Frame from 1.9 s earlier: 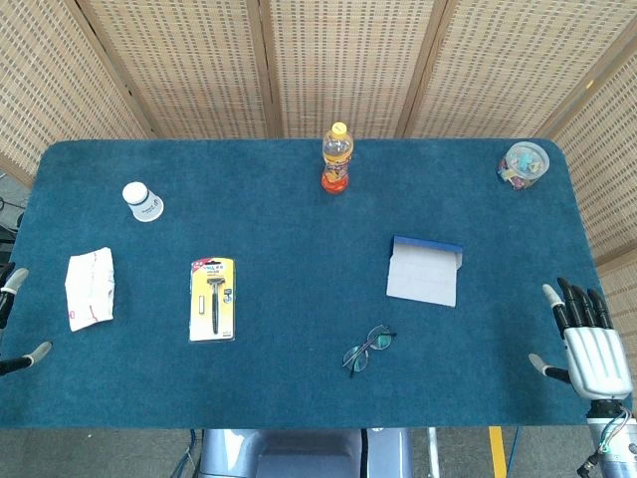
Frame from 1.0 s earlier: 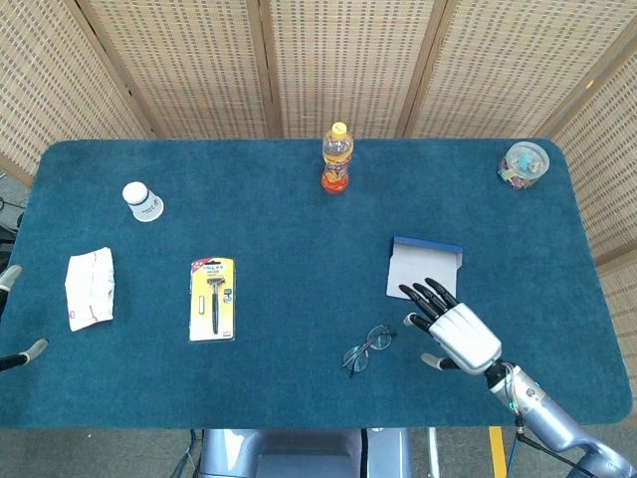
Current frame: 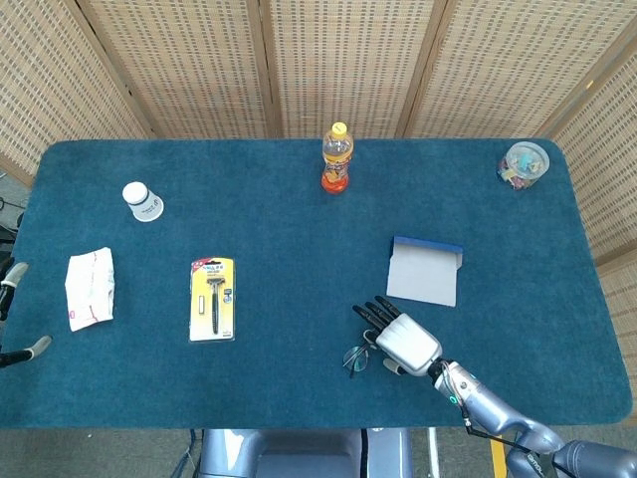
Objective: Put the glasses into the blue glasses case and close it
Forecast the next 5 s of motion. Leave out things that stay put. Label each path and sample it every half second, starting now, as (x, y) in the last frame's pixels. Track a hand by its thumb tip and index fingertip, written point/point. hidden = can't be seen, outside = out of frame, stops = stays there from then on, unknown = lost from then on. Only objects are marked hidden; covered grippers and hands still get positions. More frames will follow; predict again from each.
dark-rimmed glasses: (368, 349) (368, 349) (369, 350) (374, 323) (396, 285) (412, 273) (417, 268) stops
right robot hand: (385, 361)/(366, 337) (373, 357)/(357, 338) (367, 354)/(356, 341) (371, 328)/(365, 313) (395, 287)/(390, 269) (414, 280)/(405, 256) (421, 275)/(406, 223) (424, 275)/(407, 213) (431, 272)/(416, 208) (430, 270)/(416, 208) (417, 276)/(404, 216)

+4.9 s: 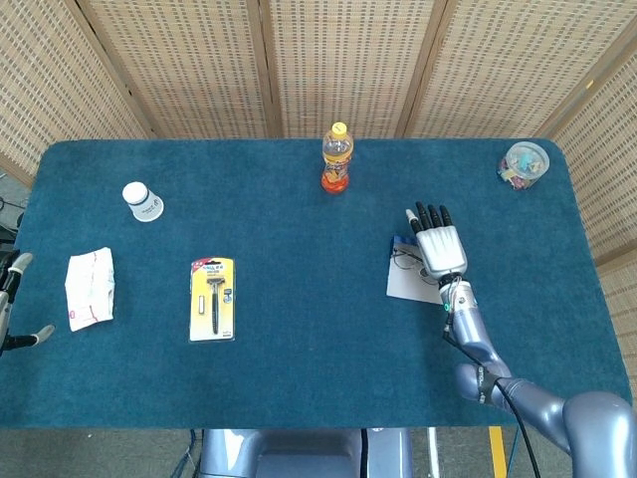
right robot hand: (421, 272)/(408, 211) (400, 291)/(387, 237) (403, 296)/(389, 248) (410, 297)/(397, 253) (410, 304)/(396, 262) (411, 295)/(403, 249) (412, 304)/(402, 254) (413, 301)/(400, 255) (419, 288)/(404, 240) (427, 280)/(411, 225) (430, 272)/(420, 212)

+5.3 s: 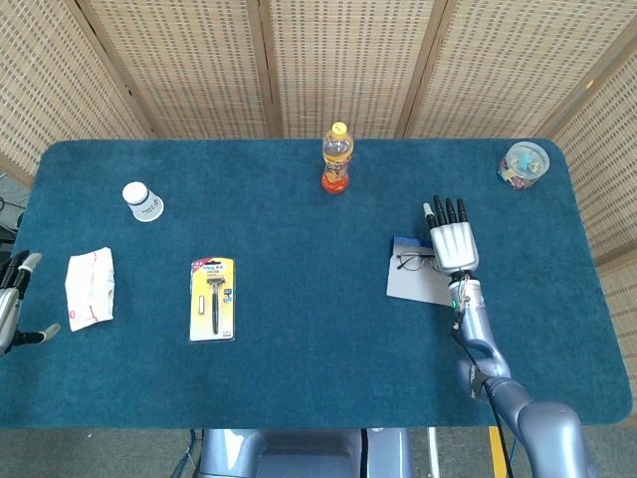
dark-rimmed glasses: (425, 263) (427, 256) (427, 256) (427, 256) (427, 256) (428, 256) (428, 256) (429, 255) (430, 258) (427, 278) (421, 307)
blue glasses case: (424, 271) (424, 271) (424, 271) (424, 271) (424, 271) (424, 271) (424, 271) (426, 268) (428, 265) (425, 280) (420, 311)
right robot hand: (433, 264)/(426, 205) (442, 259)/(441, 198) (432, 266)/(428, 204) (417, 288)/(414, 233) (411, 306)/(407, 270) (410, 305)/(404, 271) (409, 306)/(402, 273) (412, 302)/(405, 272) (419, 298)/(412, 271) (423, 308)/(415, 283) (422, 334)/(413, 313)

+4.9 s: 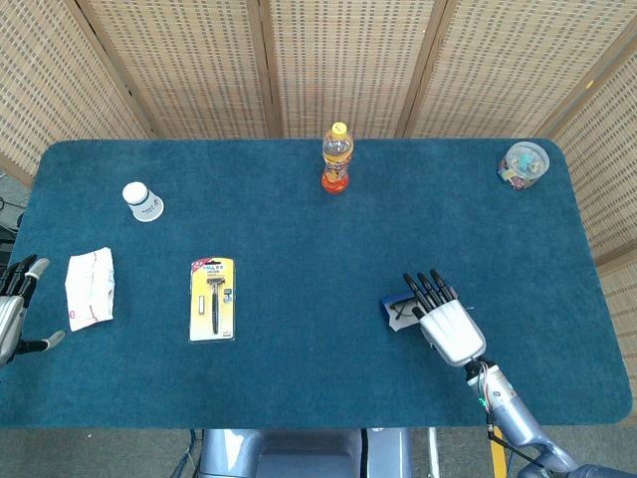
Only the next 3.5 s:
dark-rimmed glasses: (420, 303) (423, 322) (423, 318) hidden hidden hidden hidden hidden
blue glasses case: (420, 308) (421, 322) stops
right robot hand: (425, 334)/(415, 311) (412, 338)/(403, 321) (410, 325)/(400, 306) (408, 316)/(396, 290) (409, 308)/(395, 277) (423, 329)/(392, 278) (423, 331)/(398, 288) (422, 333)/(402, 294)

